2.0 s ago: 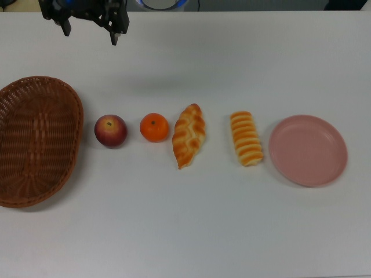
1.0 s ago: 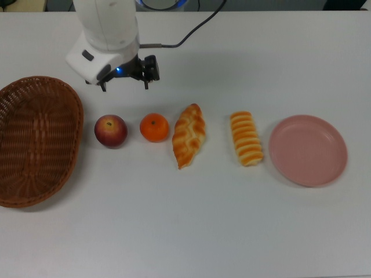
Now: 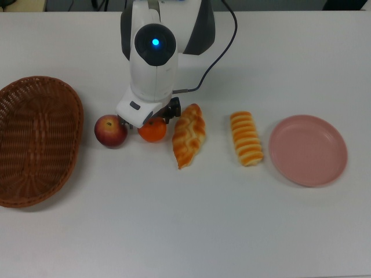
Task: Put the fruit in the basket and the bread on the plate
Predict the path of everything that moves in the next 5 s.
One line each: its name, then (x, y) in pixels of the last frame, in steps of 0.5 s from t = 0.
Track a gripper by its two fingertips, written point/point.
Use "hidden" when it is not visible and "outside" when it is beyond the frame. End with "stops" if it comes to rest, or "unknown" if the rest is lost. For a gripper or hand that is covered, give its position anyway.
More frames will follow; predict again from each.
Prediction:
orange: (152, 127) (150, 128) (145, 127) (68, 116) (31, 132) (39, 137) stops
gripper: (132, 126)/(165, 122) (138, 126)/(164, 124) (133, 122)/(161, 127) (62, 104)/(87, 120) (23, 119)/(46, 137) (22, 120)/(50, 142) (100, 141)/(134, 155) (178, 137)/(214, 143) (228, 127)/(261, 128) (229, 129)/(250, 130) (237, 131)/(242, 131)

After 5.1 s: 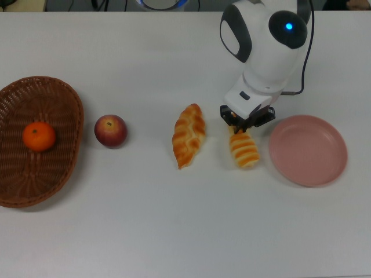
red apple: (111, 131) (111, 131) (111, 131) (111, 131) (111, 131) (111, 131) (111, 131) (107, 129) (103, 128) (103, 129) (92, 126)
rectangular striped bread: (242, 140) (270, 130) (290, 128) (288, 134) stops
gripper: (237, 131)/(242, 131) (264, 121)/(269, 121) (285, 121)/(295, 121) (275, 131)/(299, 131) (194, 109)/(229, 119) (122, 103)/(156, 116) (107, 116)/(140, 129) (84, 115)/(116, 129) (89, 117)/(118, 129) (91, 118)/(118, 130) (78, 113)/(108, 127)

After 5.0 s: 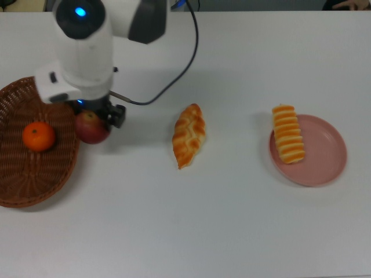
red apple: (92, 126) (22, 149) (19, 159) (38, 166) stops
pointed braided bread: (188, 136) (188, 136) (188, 136) (188, 136) (188, 136) (188, 136) (188, 137) (202, 137) (246, 136) (306, 130) (330, 130)
gripper: (78, 113)/(108, 127) (10, 131)/(39, 147) (6, 146)/(36, 160) (27, 134)/(63, 150) (154, 106)/(190, 108) (180, 118)/(214, 117) (176, 124)/(207, 122) (179, 124)/(196, 125) (229, 124)/(238, 124) (303, 118)/(312, 117) (326, 117)/(331, 116)

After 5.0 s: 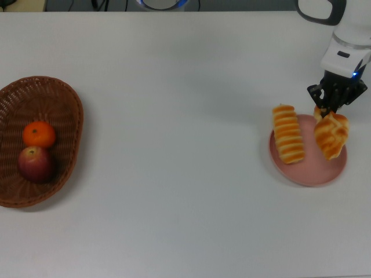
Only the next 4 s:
rectangular striped bread: (288, 134) (286, 136) (274, 142) stops
pointed braided bread: (330, 130) (315, 145) (304, 148) stops
pink plate: (308, 151) (308, 151) (297, 155) stops
gripper: (326, 117)/(331, 116) (306, 127)/(321, 126) (293, 126)/(329, 125) (265, 76)/(305, 81) (190, 47)/(232, 50) (153, 11)/(195, 16) (131, 16)/(172, 24) (116, 28)/(157, 36) (119, 39)/(161, 42)

